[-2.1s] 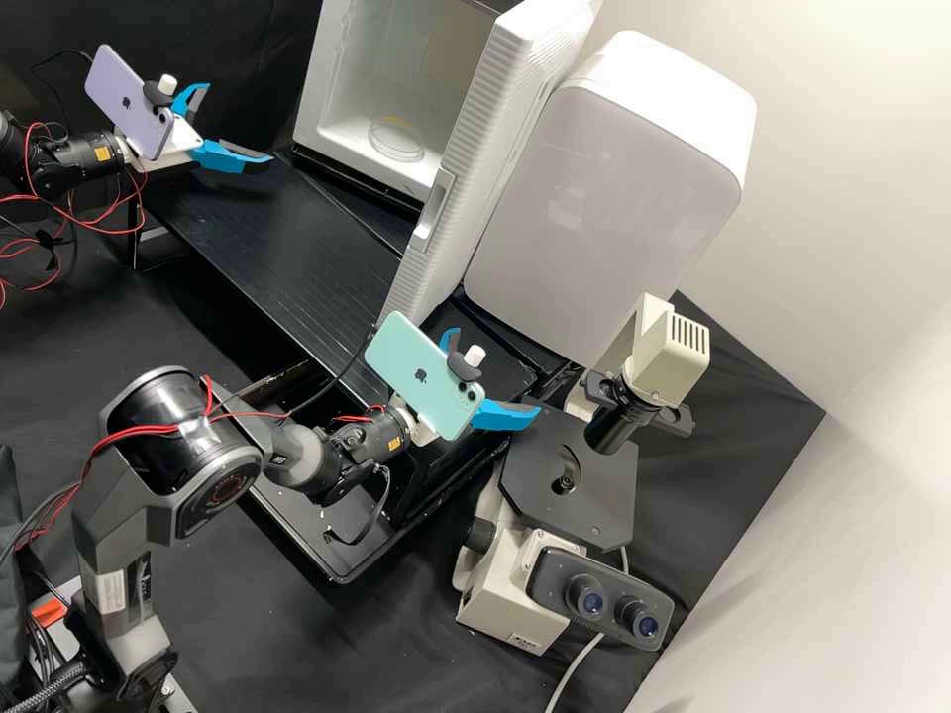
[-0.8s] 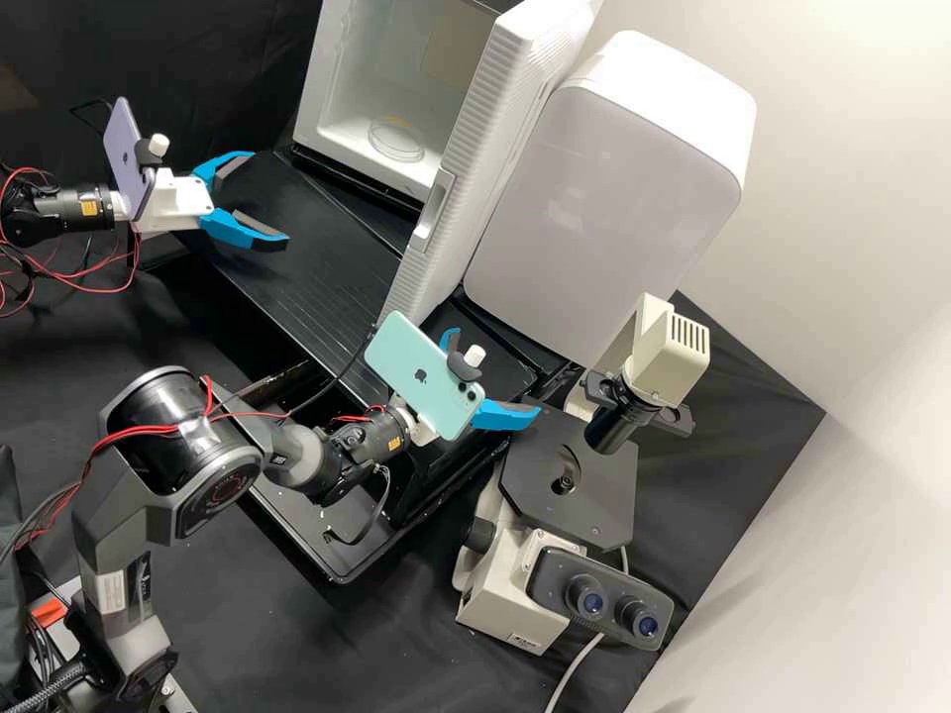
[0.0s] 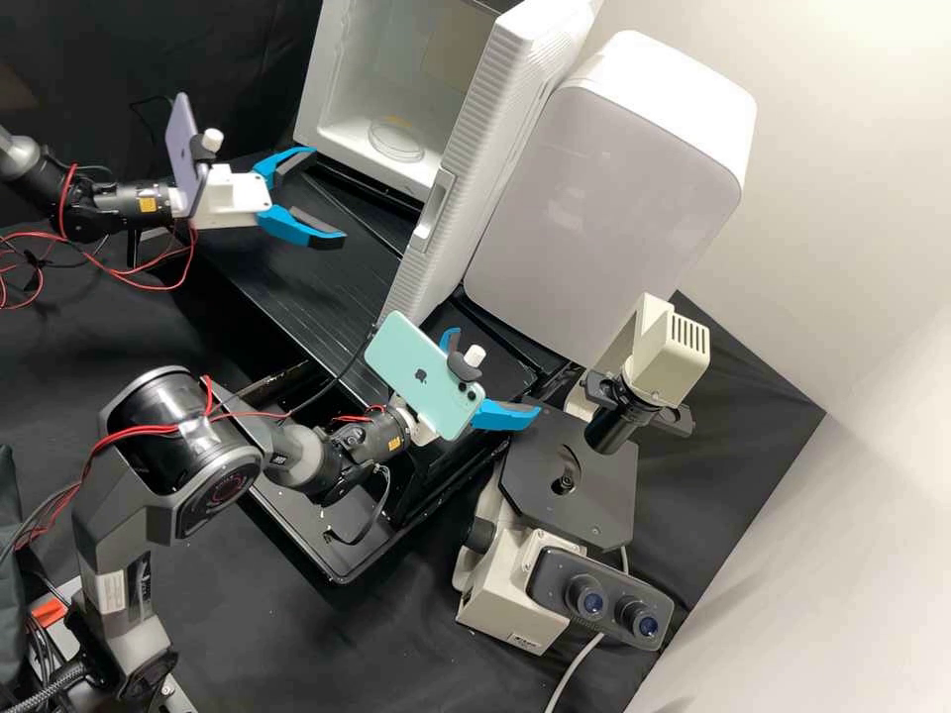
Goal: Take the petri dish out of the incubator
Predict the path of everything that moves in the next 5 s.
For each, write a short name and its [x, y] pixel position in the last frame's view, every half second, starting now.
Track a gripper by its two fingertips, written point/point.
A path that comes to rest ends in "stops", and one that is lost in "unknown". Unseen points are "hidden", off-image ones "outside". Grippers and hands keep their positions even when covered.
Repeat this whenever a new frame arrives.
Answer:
left gripper: [316, 150]/[346, 236] [351, 128]/[389, 205] [352, 117]/[400, 186] [358, 107]/[407, 168] [363, 96]/[413, 150] [373, 97]/[418, 150] [388, 107]/[435, 159] [376, 110]/[426, 162] [351, 110]/[421, 146] [360, 83]/[429, 137] [374, 92]/[431, 138]

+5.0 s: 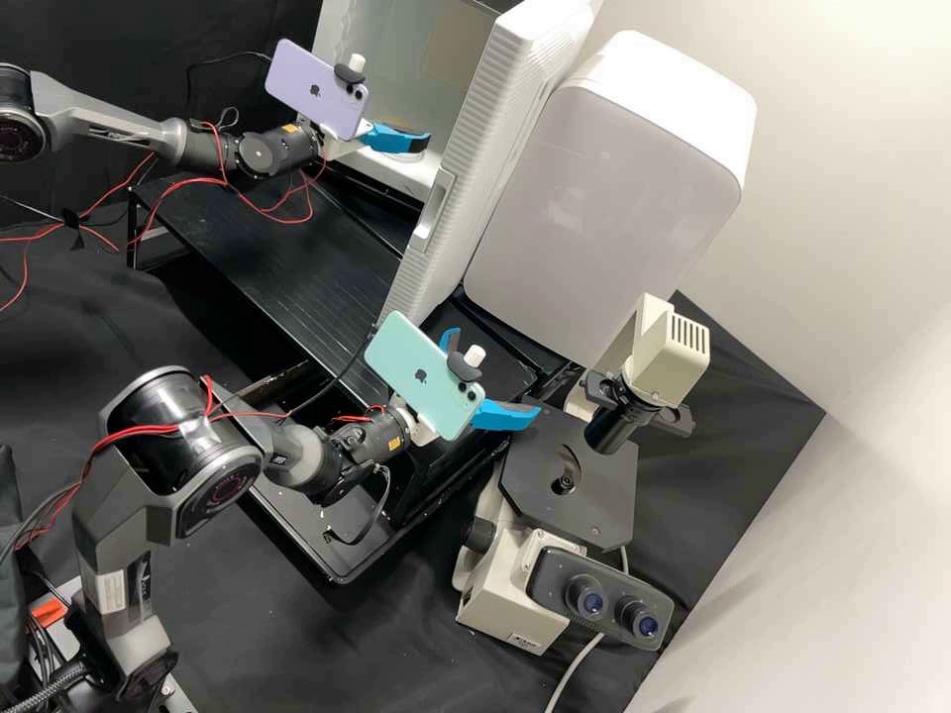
left gripper: [374, 92]/[431, 138] [391, 105]/[441, 155] [391, 117]/[436, 168] [389, 118]/[433, 170] [386, 117]/[429, 169] [385, 116]/[429, 167] [383, 114]/[429, 165] [382, 110]/[429, 161] [383, 97]/[429, 147] [386, 94]/[427, 137] [394, 107]/[422, 136]

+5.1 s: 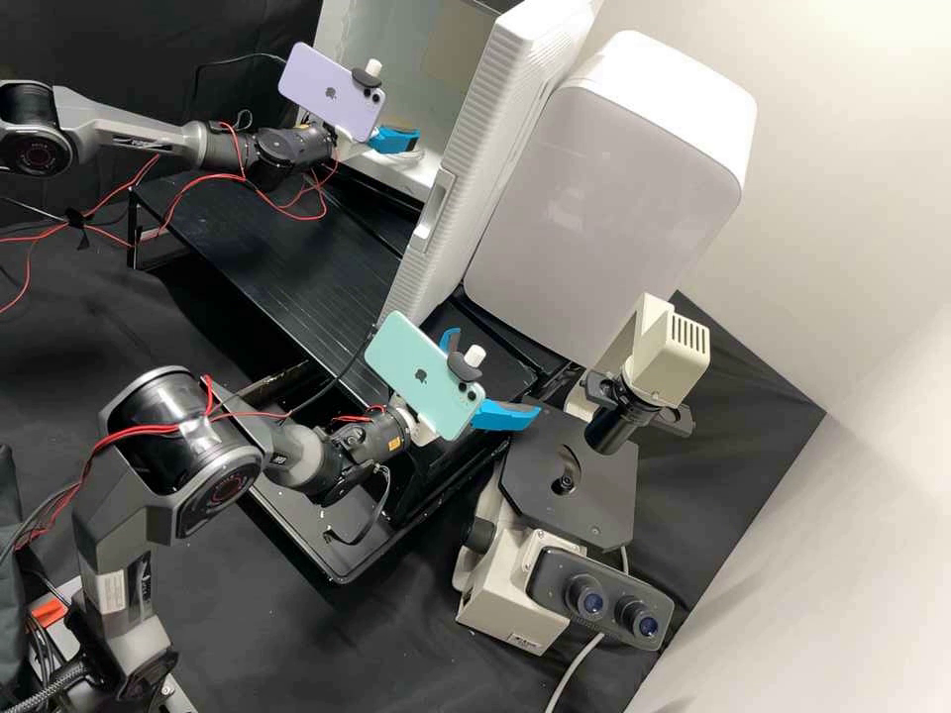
left gripper: [395, 110]/[421, 135] [388, 99]/[428, 143] [391, 105]/[431, 152] [395, 113]/[432, 162] stops

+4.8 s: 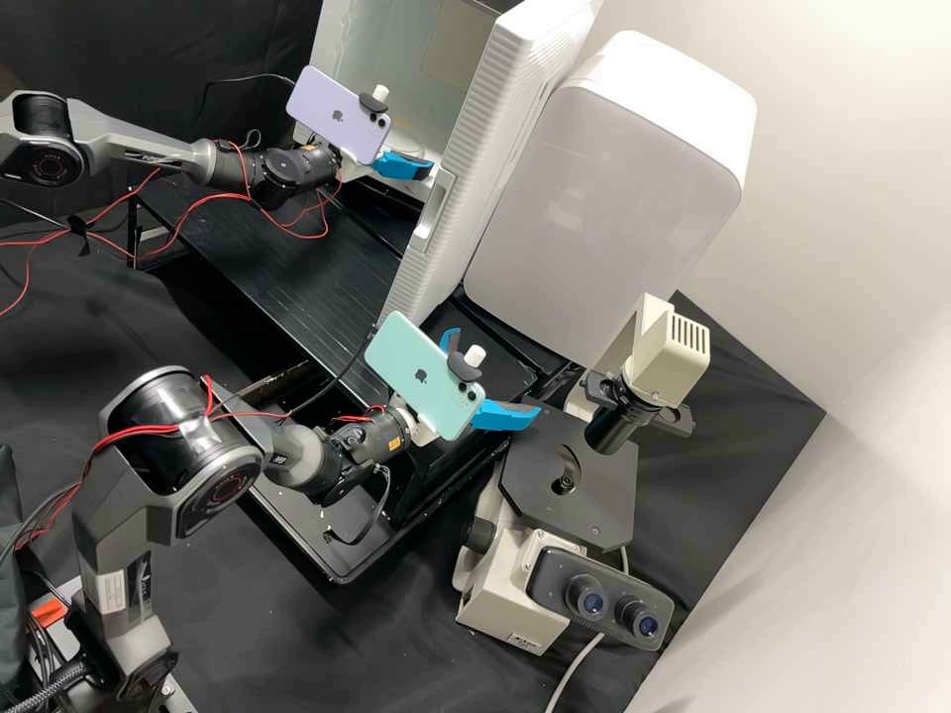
clear petri dish: [397, 143] [397, 143] [397, 143] [398, 144] [398, 144] [393, 142] [390, 132] [389, 128] [388, 153] [367, 195] [331, 234]
left gripper: [394, 114]/[434, 163] [394, 114]/[434, 163] [398, 122]/[429, 157] [401, 126]/[426, 152] [400, 126]/[425, 152] [394, 124]/[419, 150] [390, 114]/[416, 141] [389, 110]/[416, 137] [377, 132]/[412, 168] [352, 168]/[388, 215] [318, 202]/[347, 254]

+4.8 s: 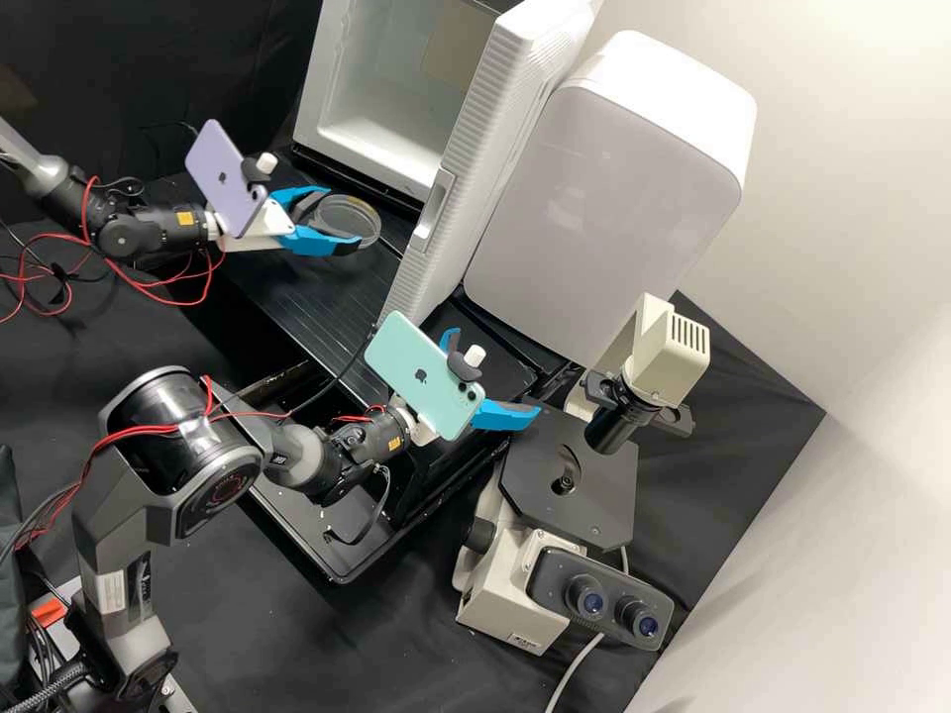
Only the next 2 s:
clear petri dish: [345, 221] [310, 253] [296, 261] [298, 254] [299, 250]
left gripper: [331, 190]/[364, 241] [298, 221]/[323, 274] [285, 229]/[308, 282] [285, 222]/[310, 274] [285, 218]/[312, 269]

